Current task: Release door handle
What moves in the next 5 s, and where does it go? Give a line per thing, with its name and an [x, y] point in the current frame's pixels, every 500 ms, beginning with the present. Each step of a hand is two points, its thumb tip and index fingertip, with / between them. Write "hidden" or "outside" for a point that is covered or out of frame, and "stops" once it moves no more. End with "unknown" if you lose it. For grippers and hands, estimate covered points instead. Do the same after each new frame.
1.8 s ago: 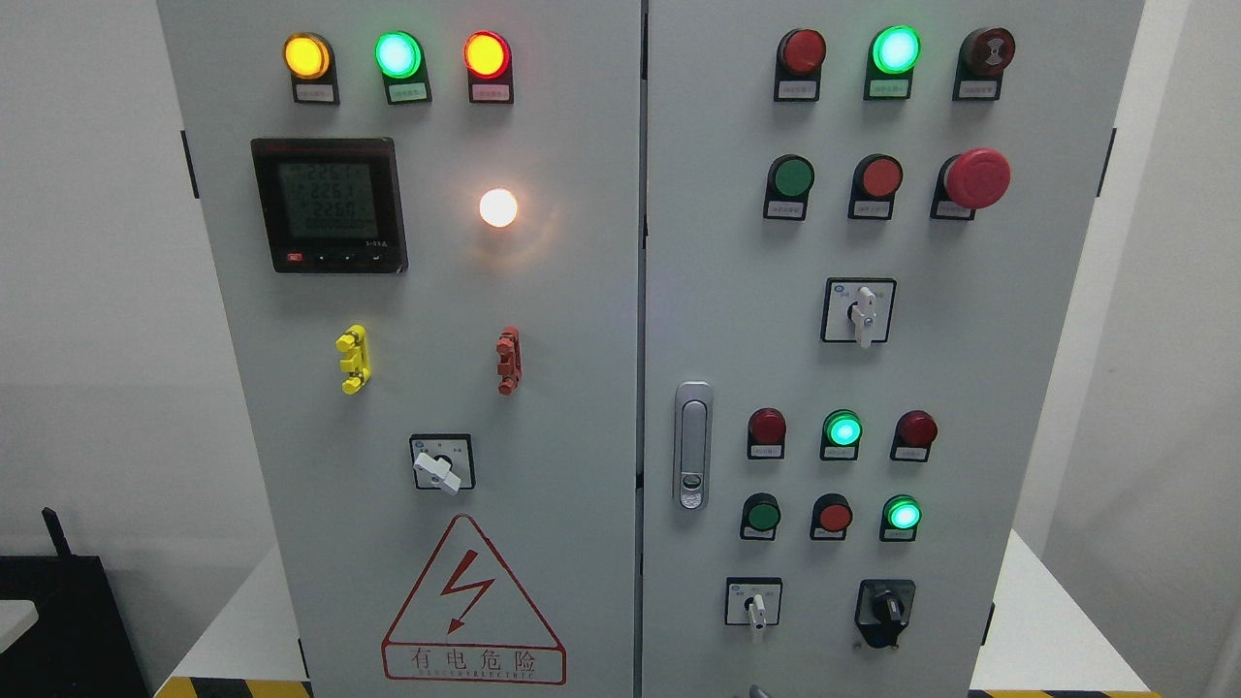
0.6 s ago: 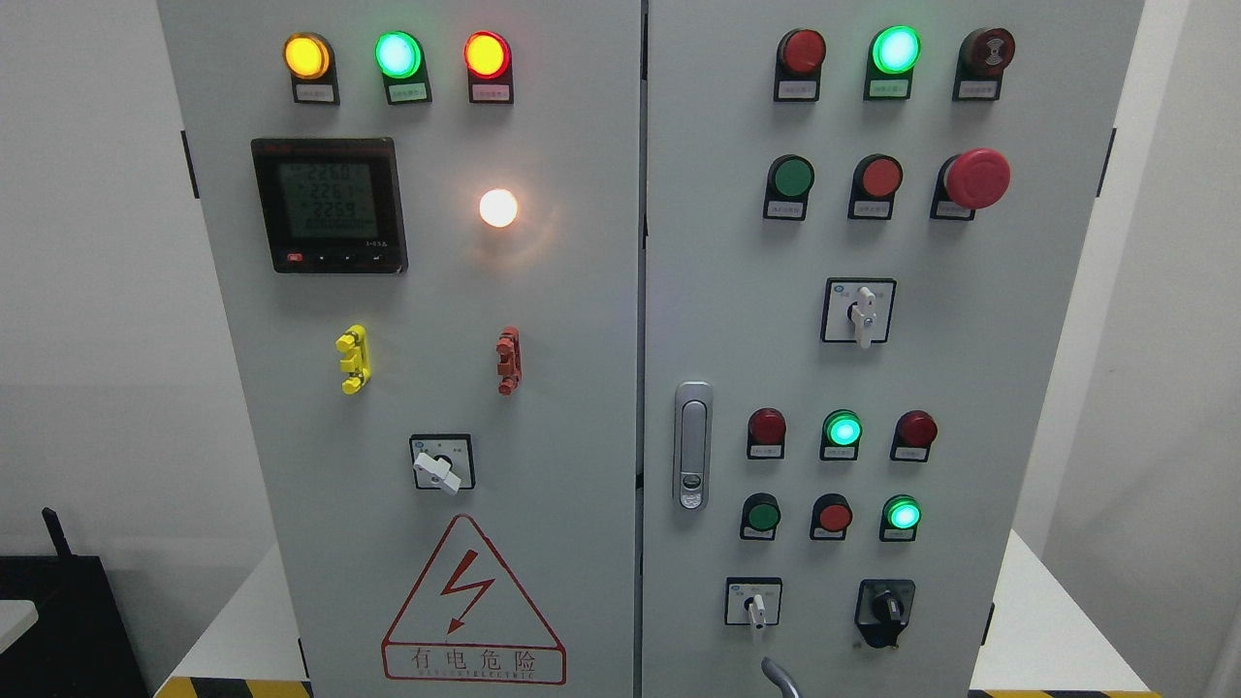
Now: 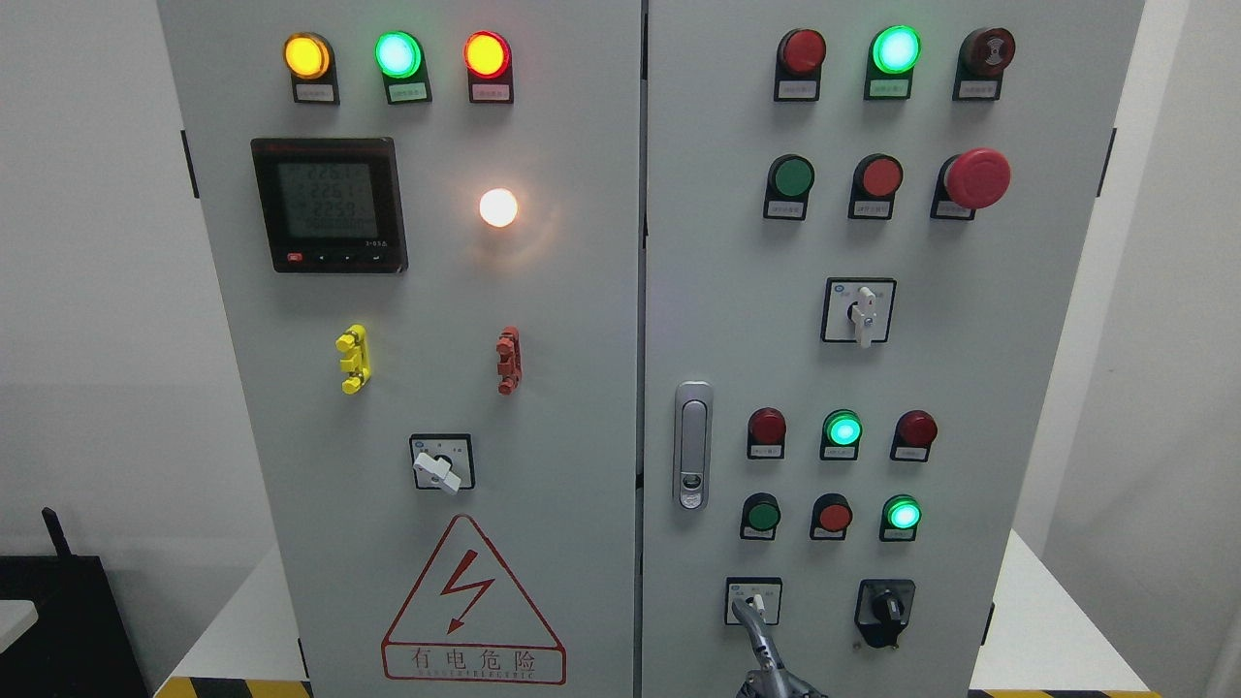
grey five-fingered robot hand: [692, 696]/[739, 603] [675, 652]/[729, 539] [670, 627]/[715, 518] [666, 606]/[703, 500] [661, 604]/[697, 498] [656, 602]/[692, 497] [655, 604]/[688, 496] [654, 609]/[688, 497] [654, 605]/[689, 494] [656, 596]/[693, 506] [659, 587]/[700, 554]

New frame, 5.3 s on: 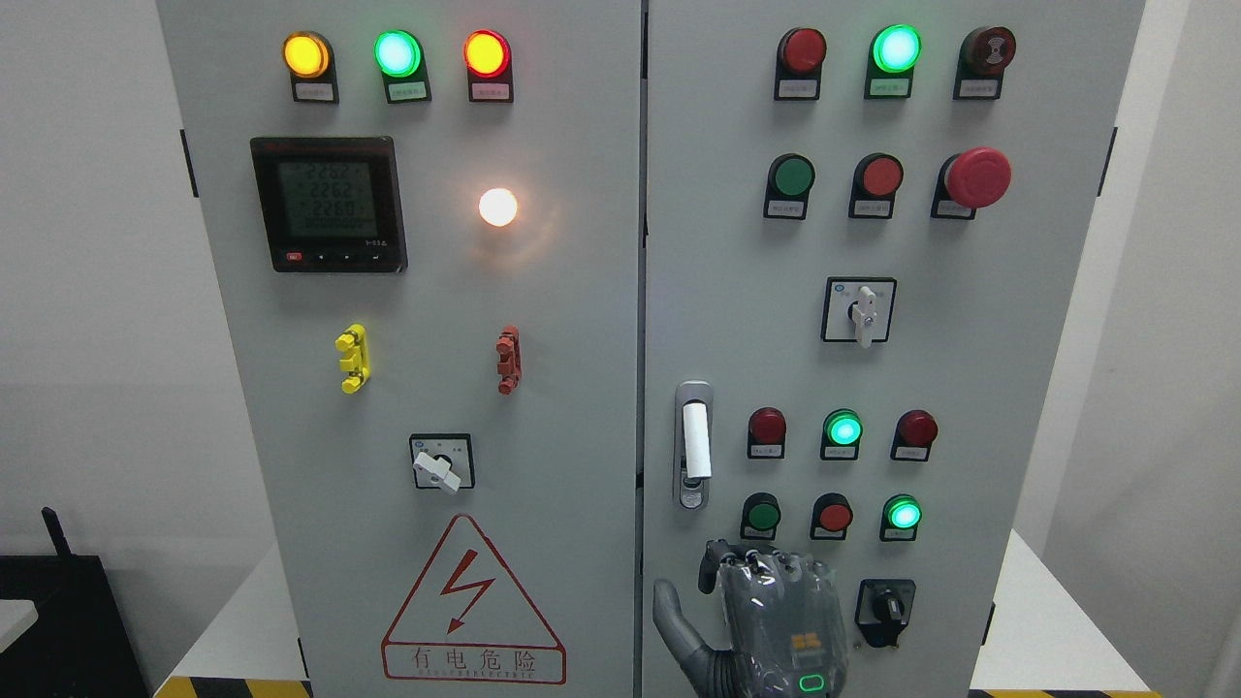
grey five-fingered robot hand: [661, 582]/[704, 584] [667, 564]/[721, 595] [673, 533]/[734, 573] [674, 509]/[734, 550] [671, 492]/[732, 532] [671, 483]/[731, 522] [674, 478]/[731, 517] [678, 474]/[734, 514] [683, 470]/[736, 514] [691, 467]/[743, 516] [700, 465]/[752, 518]

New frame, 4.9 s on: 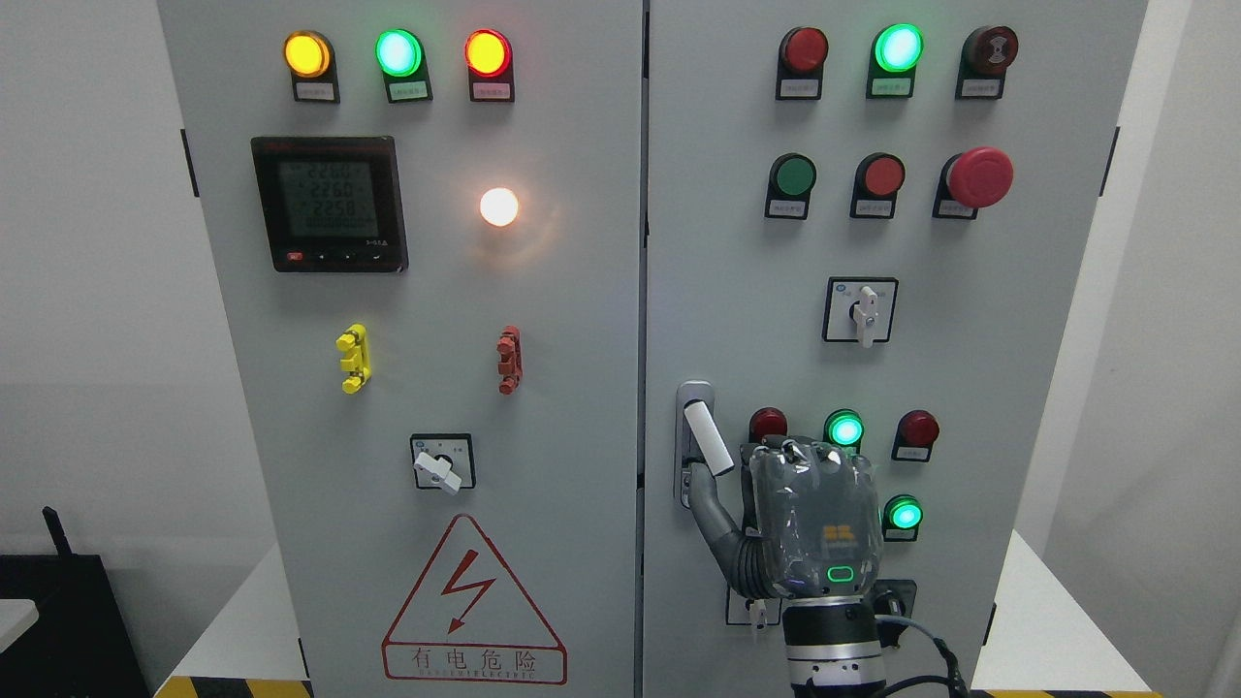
grey five-fingered robot hand: [698, 465]/[750, 518] [708, 463]/[758, 518] [712, 463]/[764, 516] [721, 460]/[770, 514] [729, 453]/[779, 506] [734, 447]/[784, 497] [738, 440]/[787, 488] [741, 436]/[789, 483] [743, 444]/[789, 496] [750, 474]/[797, 506] [771, 498]/[824, 480]

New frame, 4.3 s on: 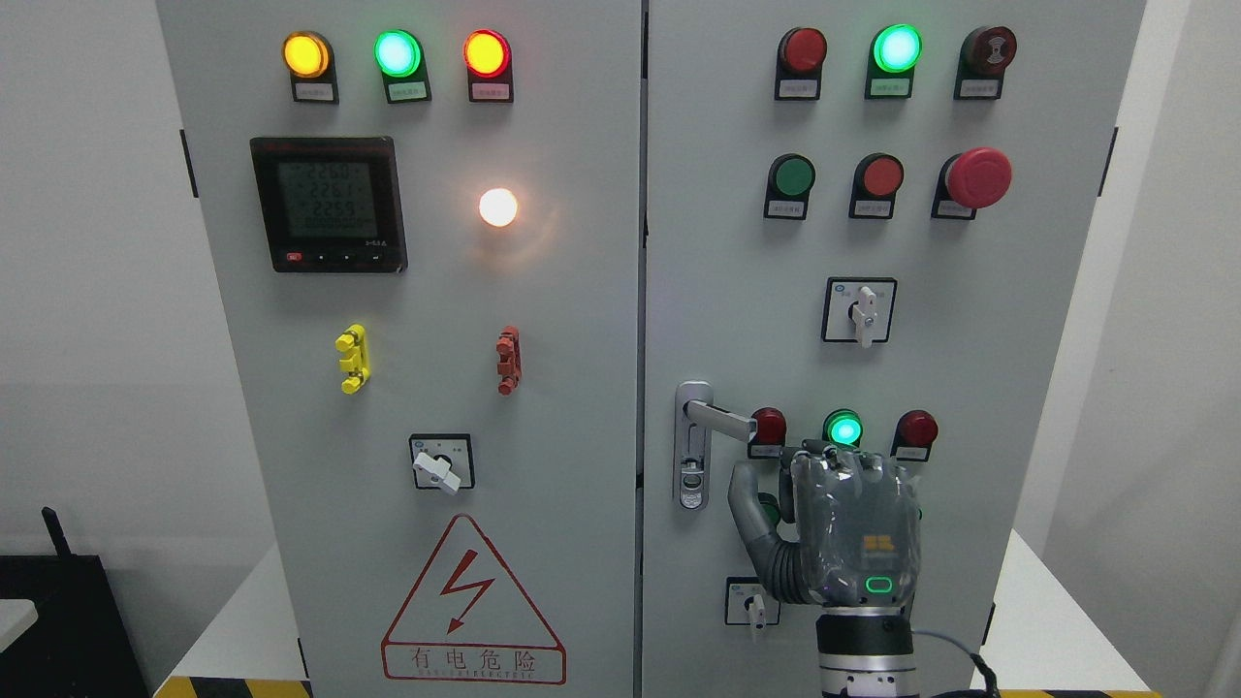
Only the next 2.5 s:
grey five-fingered robot hand: [743, 465]/[787, 516] [763, 489]/[814, 490] [784, 512]/[841, 463] [803, 531]/[866, 440] [814, 527]/[883, 429] [820, 525]/[894, 423]

